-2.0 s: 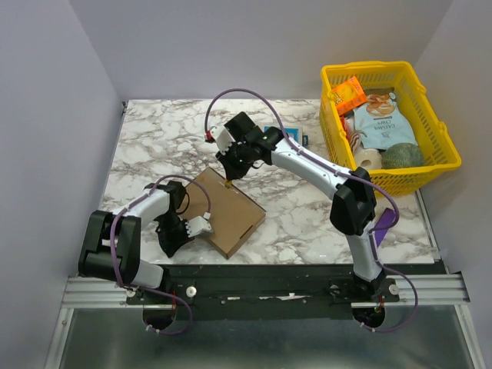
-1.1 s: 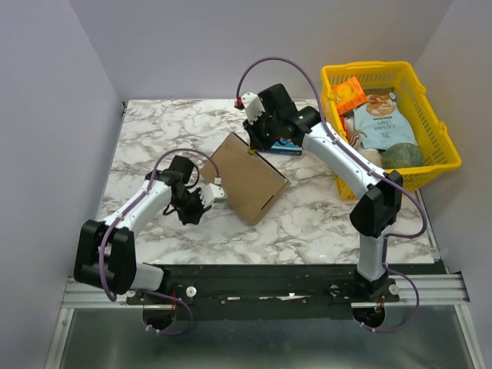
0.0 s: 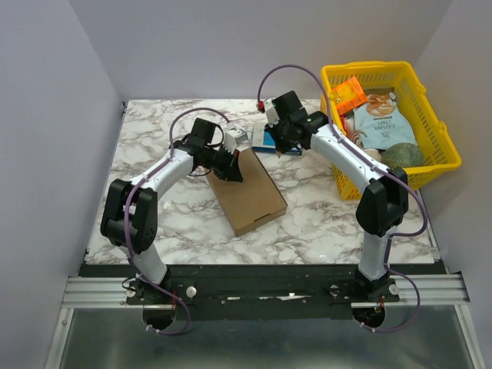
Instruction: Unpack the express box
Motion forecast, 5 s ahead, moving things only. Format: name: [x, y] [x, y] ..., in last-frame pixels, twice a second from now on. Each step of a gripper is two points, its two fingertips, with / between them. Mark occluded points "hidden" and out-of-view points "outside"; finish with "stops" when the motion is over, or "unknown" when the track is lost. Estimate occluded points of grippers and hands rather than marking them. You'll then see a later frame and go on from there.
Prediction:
brown cardboard box: [246, 191] [246, 191] [246, 191] [245, 190] [236, 192] [235, 200] [235, 200] [235, 200] [232, 198] [229, 195] [224, 194]
yellow utility knife: [281, 148] [278, 149] [277, 151] [277, 152] [267, 157] [257, 160] [266, 156] [268, 157] [256, 163] [247, 166] [242, 166]
robot's left gripper: [242, 179]/[242, 179] [228, 191]/[228, 191] [225, 198]/[225, 198] [219, 202]/[219, 202] [207, 215]/[207, 215] [206, 206]/[206, 206] [213, 205]/[213, 205] [212, 211]/[212, 211] [206, 215]/[206, 215] [204, 218]/[204, 218] [202, 221]/[202, 221]
robot's right gripper: [279, 148]/[281, 147] [276, 150]/[277, 149] [274, 150]/[276, 150] [276, 151]/[277, 151] [263, 158]/[264, 157] [253, 160]/[254, 159] [265, 154]/[266, 153] [266, 156]/[267, 155] [256, 167]/[257, 166] [241, 169]/[242, 169] [239, 167]/[240, 166]

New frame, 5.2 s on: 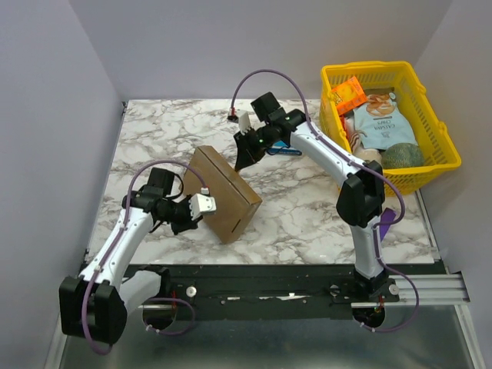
yellow utility knife: [240, 165] [228, 167] [231, 155] [260, 145] [288, 160] [282, 178] [269, 177] [274, 175] [292, 182] [286, 170] [280, 159]
robot's left gripper: [198, 224]/[198, 227] [214, 229]/[214, 232] [236, 221]/[236, 223] [238, 210]/[238, 211] [186, 173]/[186, 173] [149, 166]/[149, 166] [179, 190]/[179, 190] [186, 203]/[186, 203] [180, 185]/[180, 185] [185, 185]/[185, 185] [182, 200]/[182, 200]
robot's right gripper: [237, 168]/[237, 168] [226, 169]/[227, 168] [223, 162]/[224, 161] [250, 138]/[252, 137] [297, 169]/[298, 167] [278, 177]/[279, 176] [269, 179]/[270, 178] [266, 165]/[267, 164] [288, 186]/[289, 184] [275, 178]/[275, 177] [267, 163]/[268, 162]

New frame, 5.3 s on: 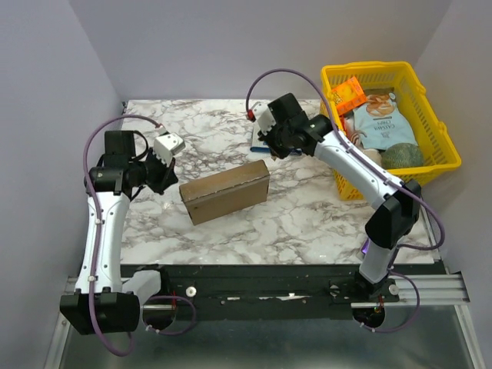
yellow utility knife: [277, 153] [284, 114] [282, 131] [276, 141] [271, 148] [270, 155] [270, 155] [270, 156] [269, 157] [272, 161] [273, 162]
robot's left gripper: [178, 180]/[178, 180] [219, 155]/[224, 161] [235, 158]/[240, 163] [237, 159]/[241, 162] [241, 163]/[243, 165] stops
robot's right gripper: [275, 151]/[276, 149] [284, 108]/[286, 107] [282, 132]/[284, 131] [273, 142]/[275, 141] [270, 146]/[272, 145] [267, 151]/[269, 150] [268, 150]/[269, 150] [268, 152]/[269, 151] [267, 153]/[269, 152] [269, 160]/[271, 159] [272, 165]/[274, 164]

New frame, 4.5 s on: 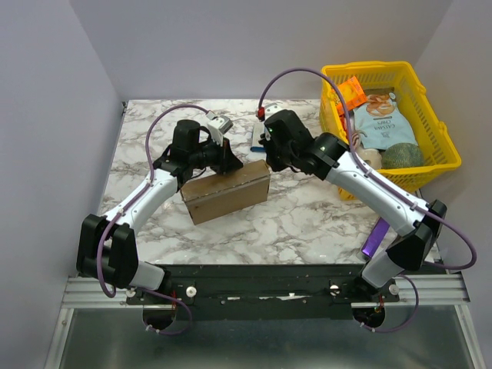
brown cardboard box: [225, 191] [225, 191] [225, 190] [225, 190] [225, 190] [230, 189] [236, 175] [244, 174] [244, 174] [240, 177] [234, 181]
yellow utility knife: [272, 161] [273, 162] [274, 163] [283, 144] [259, 148] [265, 173] [251, 179] [261, 165] [289, 136] stops
robot's left gripper: [242, 164]/[242, 164] [242, 164]/[242, 164] [242, 164]/[242, 164] [225, 143]/[225, 143] [207, 214]/[207, 214] [205, 174]/[205, 174] [230, 160]/[230, 160] [220, 158]/[222, 159] [217, 137]/[226, 142] [231, 145]/[239, 149] [240, 151]/[247, 155]
robot's right gripper: [269, 161]/[271, 160] [272, 166]/[274, 165] [273, 168]/[275, 167] [286, 136]/[288, 135] [259, 147]/[260, 146] [261, 176]/[262, 175] [249, 178]/[250, 177] [260, 164]/[261, 163] [294, 131]/[296, 130] [279, 142]/[280, 141] [284, 152]/[286, 151]

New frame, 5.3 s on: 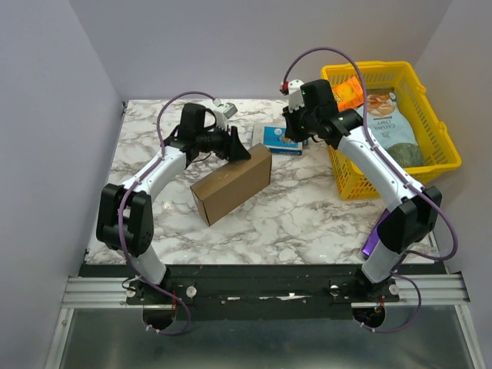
yellow utility knife: [291, 136] [283, 131] [275, 134] [271, 136] [270, 137] [270, 138] [270, 139] [272, 141] [274, 143] [278, 148] [282, 148]
robot's left gripper: [244, 152]/[250, 155] [251, 144]/[257, 146] [252, 146]/[257, 148] [252, 146]/[257, 148] [253, 146]/[257, 148] [253, 146]/[257, 148] [253, 146]/[257, 148] [253, 146]/[258, 148] [255, 147]/[258, 149] [259, 149]/[260, 149] [259, 148]/[260, 149]
robot's right gripper: [287, 134]/[289, 133] [282, 128]/[283, 127] [268, 133]/[270, 132] [271, 132]/[273, 131] [270, 135]/[271, 134] [269, 135]/[271, 134] [268, 136]/[269, 135] [268, 138]/[270, 137] [272, 142]/[273, 141] [275, 144]/[277, 143] [282, 154]/[284, 153]

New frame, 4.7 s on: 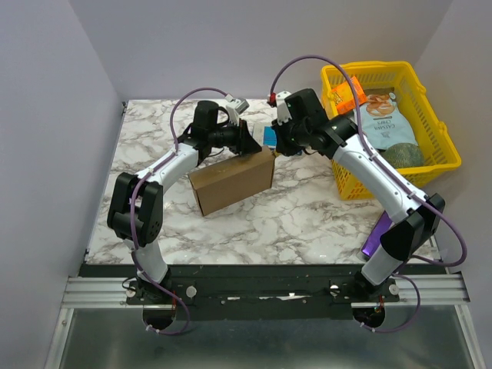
yellow utility knife: [281, 151] [283, 145] [274, 135] [274, 137] [274, 138] [274, 138] [274, 138] [274, 138] [275, 141] [280, 148] [282, 151]
robot's right gripper: [279, 149]/[280, 148] [282, 140]/[284, 139] [273, 132]/[274, 132] [271, 135]/[273, 134] [272, 135]/[273, 135] [273, 135]/[275, 134] [273, 135]/[275, 134] [273, 135]/[275, 134] [274, 138]/[275, 137] [278, 148]/[280, 147] [283, 150]/[284, 150]

